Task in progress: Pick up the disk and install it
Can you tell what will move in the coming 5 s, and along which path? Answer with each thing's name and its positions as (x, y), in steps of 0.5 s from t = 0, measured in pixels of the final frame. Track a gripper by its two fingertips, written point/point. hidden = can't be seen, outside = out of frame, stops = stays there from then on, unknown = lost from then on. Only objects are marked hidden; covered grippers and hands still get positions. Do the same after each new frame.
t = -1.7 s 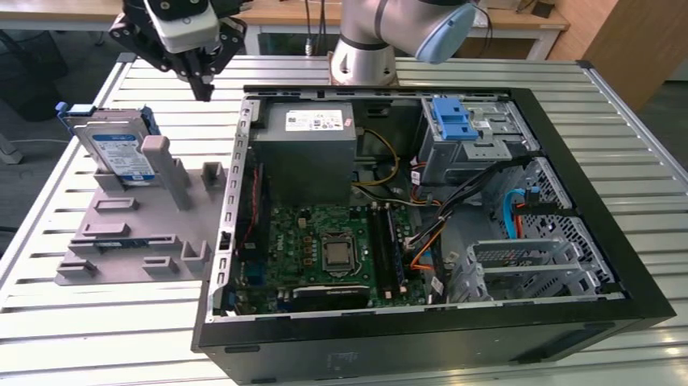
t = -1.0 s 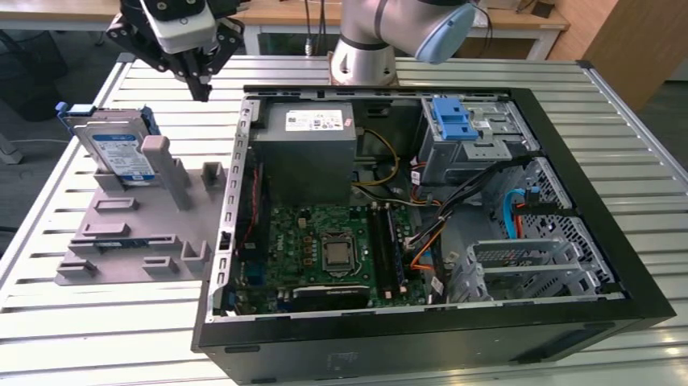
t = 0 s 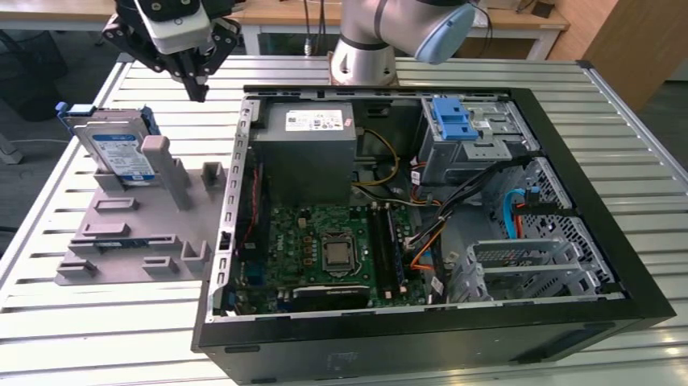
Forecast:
black robot gripper: (195, 101)/(201, 101) (193, 101)/(199, 101) (191, 101)/(197, 101) (190, 101)/(196, 101) (189, 101)/(195, 101) (187, 101)/(194, 101) (186, 102)/(192, 102) (184, 102)/(190, 102) stops

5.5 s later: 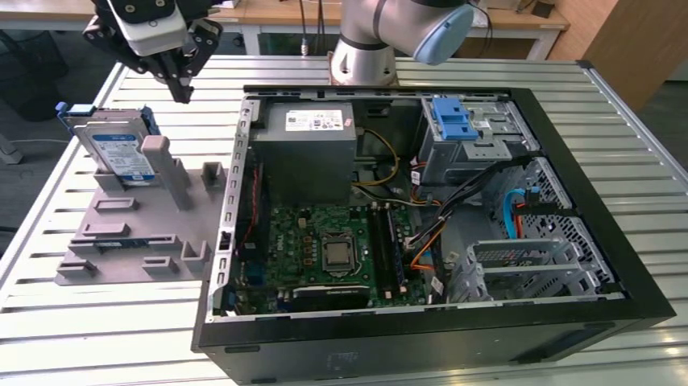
black robot gripper: (178, 102)/(185, 102) (176, 102)/(183, 102) (174, 102)/(180, 102) (172, 103)/(178, 103) (169, 103)/(176, 103) (167, 103)/(174, 103) (165, 103)/(172, 103) (165, 103)/(171, 103) (163, 103)/(170, 103) (160, 103)/(167, 103) (155, 101)/(162, 101)

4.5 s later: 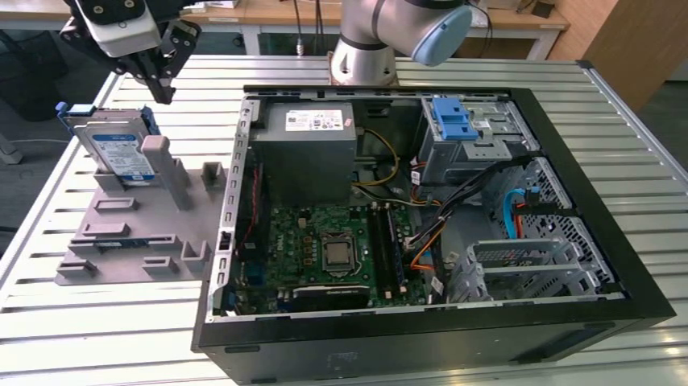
black robot gripper: (160, 103)/(167, 103) (155, 101)/(162, 101) (152, 99)/(159, 99) (151, 98)/(157, 98) (149, 97)/(156, 97) (149, 96)/(155, 96) (148, 96)/(155, 96) (148, 95)/(154, 95) stops

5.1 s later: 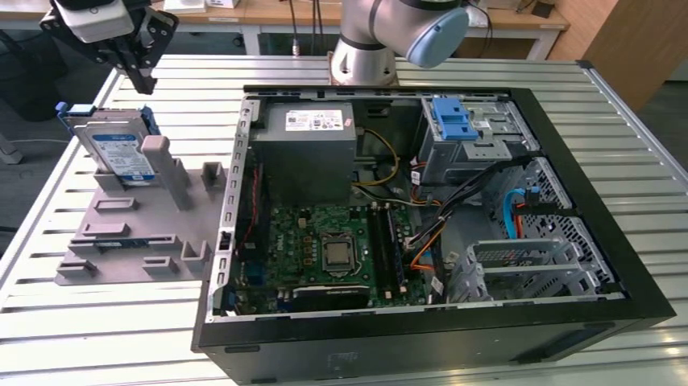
black robot gripper: (142, 93)/(148, 93) (140, 93)/(146, 93) (138, 92)/(144, 92) (135, 92)/(142, 92) (133, 91)/(140, 91) (133, 91)/(139, 91) (131, 91)/(138, 91) (130, 91)/(136, 91) (128, 91)/(134, 91) (125, 90)/(131, 90) (118, 92)/(125, 92)

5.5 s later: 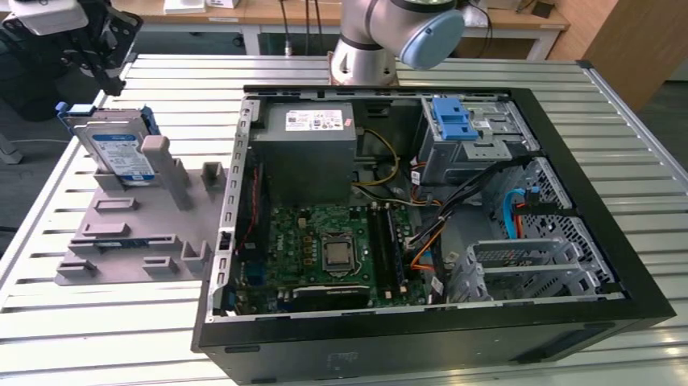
black robot gripper: (110, 94)/(116, 94) (94, 94)/(101, 94) (80, 94)/(87, 94) (74, 94)/(80, 94) (67, 94)/(74, 94) stops

